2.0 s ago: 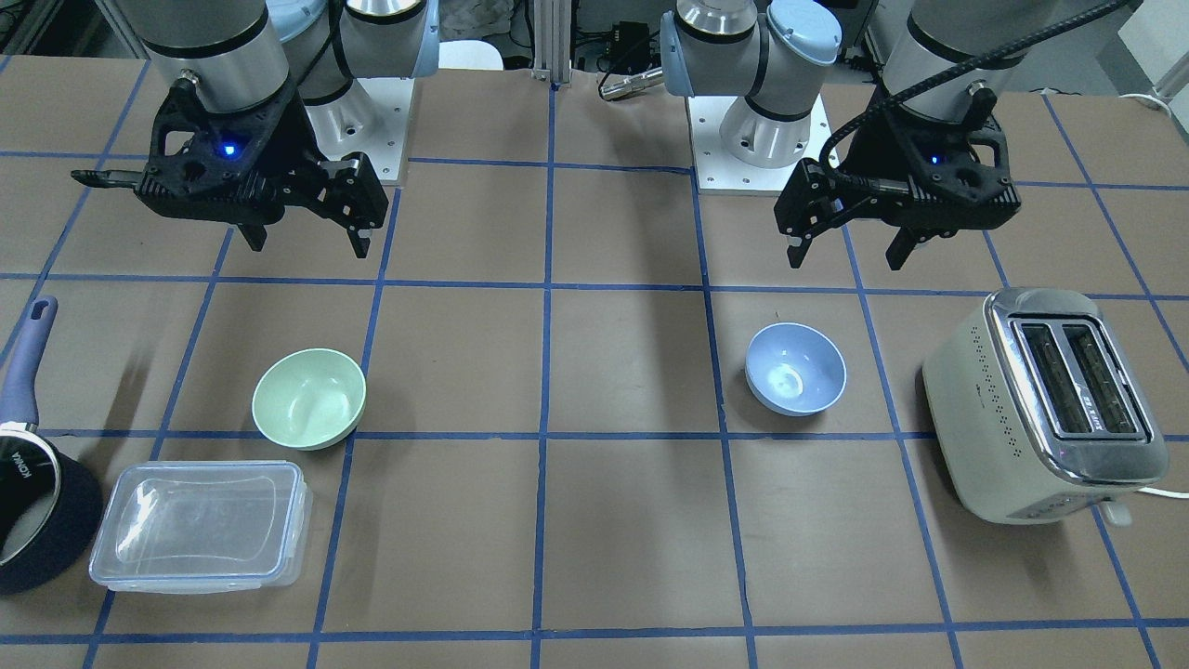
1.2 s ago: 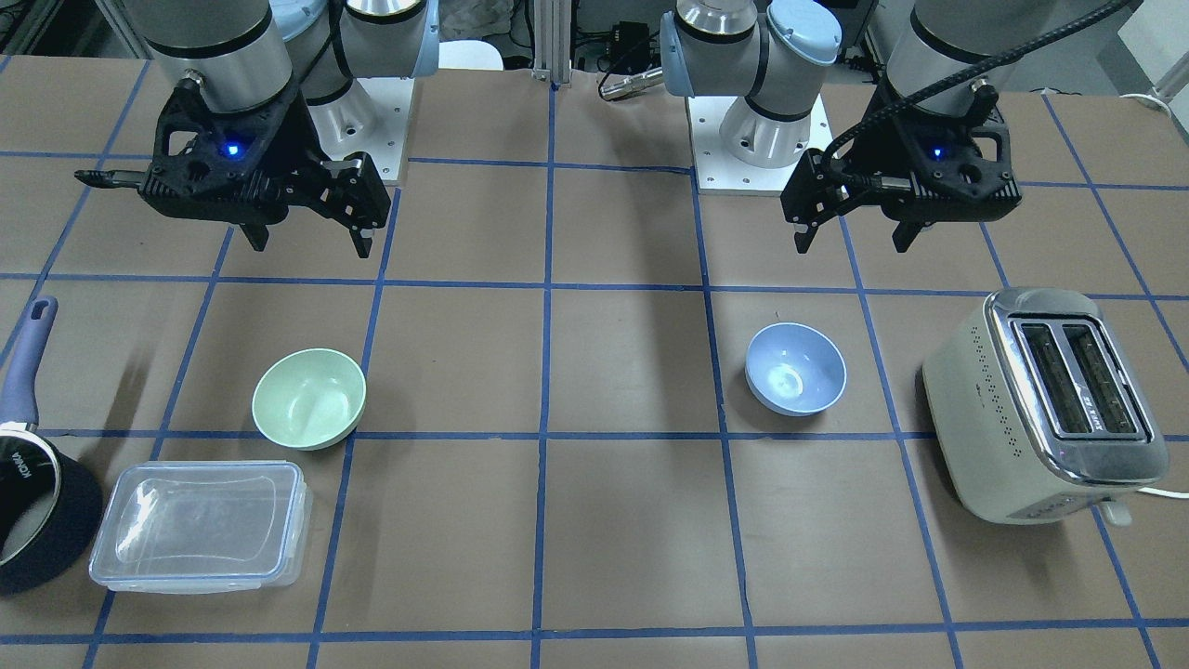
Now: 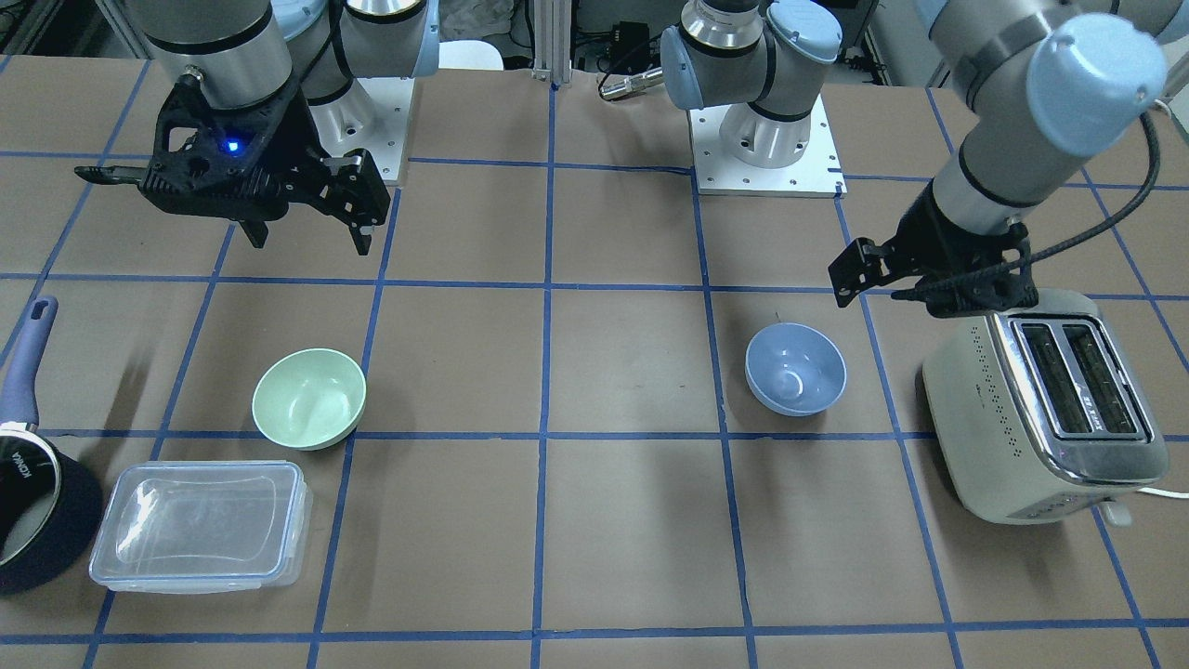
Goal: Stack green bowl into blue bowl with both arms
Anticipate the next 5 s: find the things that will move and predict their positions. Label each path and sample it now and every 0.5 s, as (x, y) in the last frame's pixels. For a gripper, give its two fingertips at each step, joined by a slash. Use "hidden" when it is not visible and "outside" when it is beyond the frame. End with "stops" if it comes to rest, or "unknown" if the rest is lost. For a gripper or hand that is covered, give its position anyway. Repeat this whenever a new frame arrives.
blue bowl: (795, 370) (795, 370) (795, 370) (782, 375) (749, 385) (657, 409) (566, 433) (554, 436) (548, 438) stops
robot's left gripper: (913, 294)/(840, 299) (864, 339)/(802, 343) (853, 359)/(801, 364) (827, 362)/(820, 363) (797, 378)/(794, 378) (682, 404)/(679, 404) (611, 422)/(608, 423) (592, 418)/(588, 419) (703, 422)/(641, 424) (884, 312)/(798, 306) (913, 228)/(822, 226)
robot's right gripper: (362, 249)/(266, 242) (363, 250)/(267, 243) (363, 251)/(267, 243) (363, 250)/(267, 243) (363, 250)/(267, 243) (363, 250)/(268, 243) (363, 252)/(268, 244) (364, 252)/(269, 245) (377, 277)/(292, 274) (402, 326)/(333, 325) (407, 371)/(345, 372)

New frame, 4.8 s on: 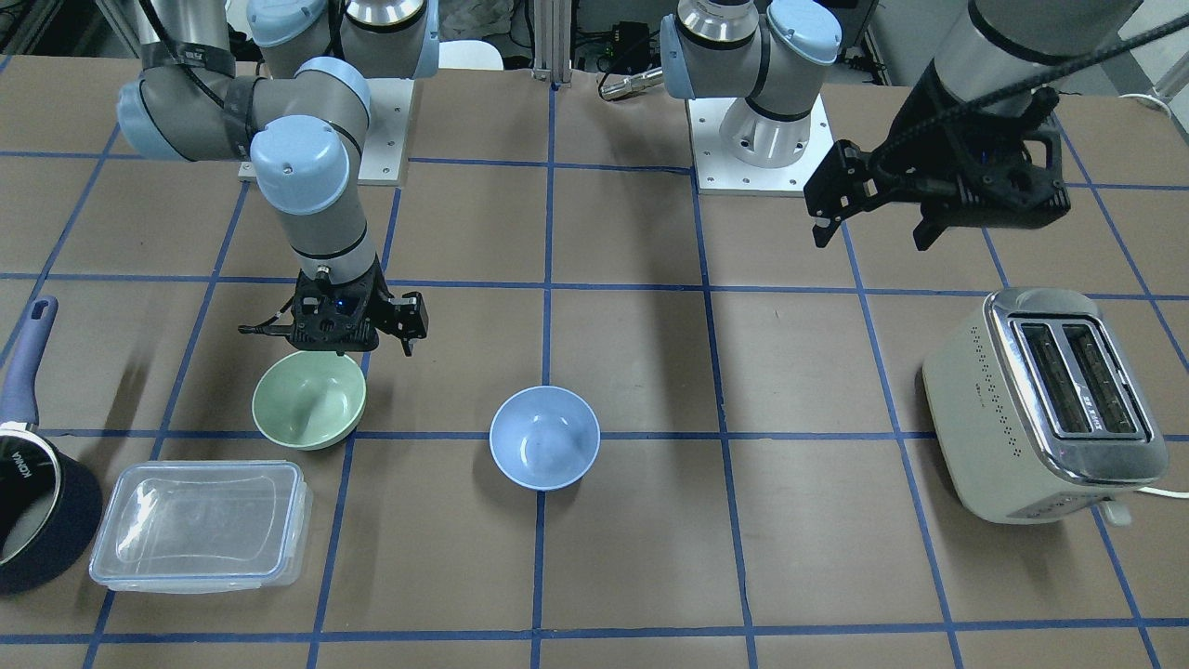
green bowl: (308, 398) (308, 396) (308, 395) (317, 394) (397, 398) (478, 402) (511, 413) (533, 425) (544, 431) stops
robot's right gripper: (406, 352)/(343, 352) (403, 383)/(341, 385) (390, 390)/(339, 391) (367, 394)/(363, 394) (408, 401)/(405, 401) (535, 401)/(532, 401) (588, 403)/(584, 403) (601, 406)/(563, 408) (510, 362)/(423, 362) (315, 269)/(213, 270) (281, 235)/(177, 237)

